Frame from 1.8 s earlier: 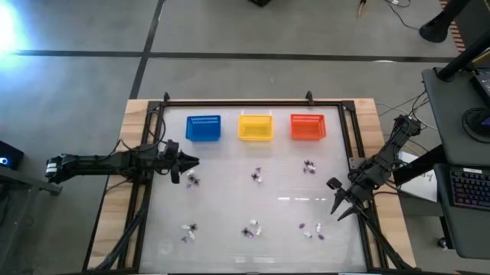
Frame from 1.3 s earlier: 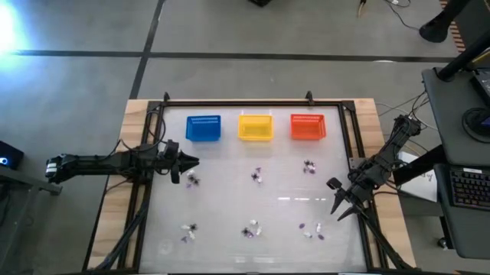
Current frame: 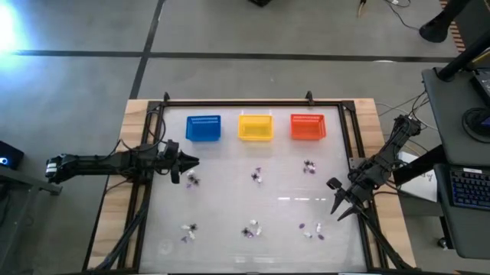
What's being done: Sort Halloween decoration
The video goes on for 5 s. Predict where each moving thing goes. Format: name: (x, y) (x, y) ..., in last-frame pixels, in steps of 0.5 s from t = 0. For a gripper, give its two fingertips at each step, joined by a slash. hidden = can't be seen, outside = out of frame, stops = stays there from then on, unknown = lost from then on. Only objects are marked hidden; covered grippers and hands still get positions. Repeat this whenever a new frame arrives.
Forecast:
robot's right gripper: (335, 222)/(330, 216) (336, 221)/(331, 216) (338, 221)/(333, 216) (337, 220)/(332, 215) (340, 220)/(334, 214) (345, 216)/(338, 210) (343, 214)/(338, 208) (323, 194)/(321, 187) (318, 184)/(316, 178) (315, 187)/(314, 180) (315, 187)/(313, 181)

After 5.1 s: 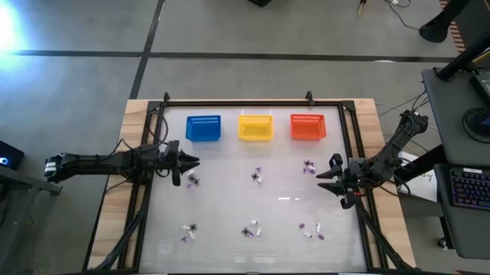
robot's left gripper: (200, 161)/(200, 164) (201, 162)/(201, 164) (203, 160)/(204, 167) (204, 156)/(205, 161) (205, 152)/(206, 159) (201, 149)/(202, 156) (200, 148)/(201, 156) (202, 152)/(203, 159) stops
robot's right gripper: (315, 187)/(313, 181) (314, 183)/(313, 177) (314, 165)/(316, 160) (316, 160)/(318, 155) (316, 154)/(320, 149) (324, 136)/(329, 130) (323, 161)/(323, 154) (315, 166)/(316, 160) (315, 171)/(317, 166) stops

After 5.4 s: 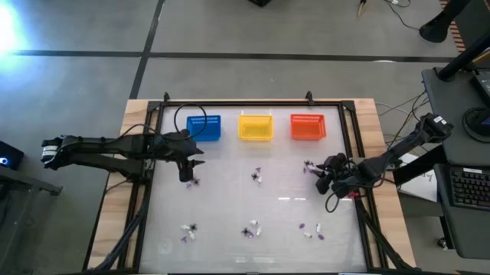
robot's right gripper: (313, 171)/(316, 167) (312, 172)/(315, 168) (312, 171)/(314, 168) (312, 171)/(312, 171) (307, 165)/(307, 165) (307, 148)/(307, 148) (308, 129)/(308, 129) (313, 123)/(314, 123) (305, 128)/(305, 128) (302, 127)/(304, 126) (299, 125)/(304, 122)

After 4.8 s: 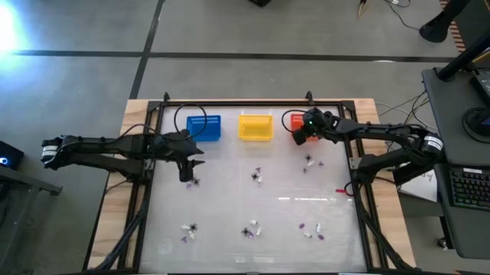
black toy spider: (196, 182) (196, 182) (196, 182) (196, 182) (196, 182) (196, 182) (196, 182) (199, 178) (200, 169) (199, 160) hidden
robot's left gripper: (204, 154)/(205, 162) (203, 158)/(204, 165) (197, 174)/(198, 181) (195, 180)/(196, 186) (197, 180)/(198, 185) (196, 183)/(196, 183) (198, 186)/(198, 186) (202, 178)/(202, 178) (202, 169)/(202, 169) (199, 150)/(199, 150) (198, 128)/(198, 128)

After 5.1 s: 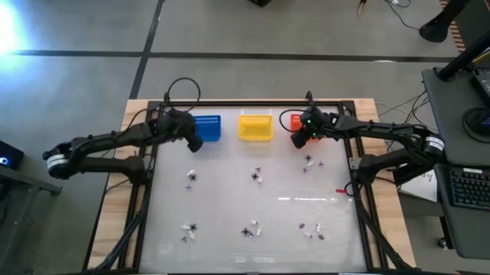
robot's left gripper: (198, 127)/(198, 127) (201, 128)/(201, 128) (202, 127)/(203, 129) (203, 129)/(205, 134) (202, 138)/(204, 143) (206, 151)/(207, 156) stops
robot's right gripper: (298, 132)/(302, 129) (297, 133)/(302, 129) (297, 133)/(302, 129) (292, 142)/(295, 139) (285, 159)/(287, 154) (269, 168)/(270, 162) (261, 170)/(261, 164) (256, 171)/(256, 165) (258, 167)/(258, 161) (260, 167)/(261, 163) (261, 165)/(261, 165)

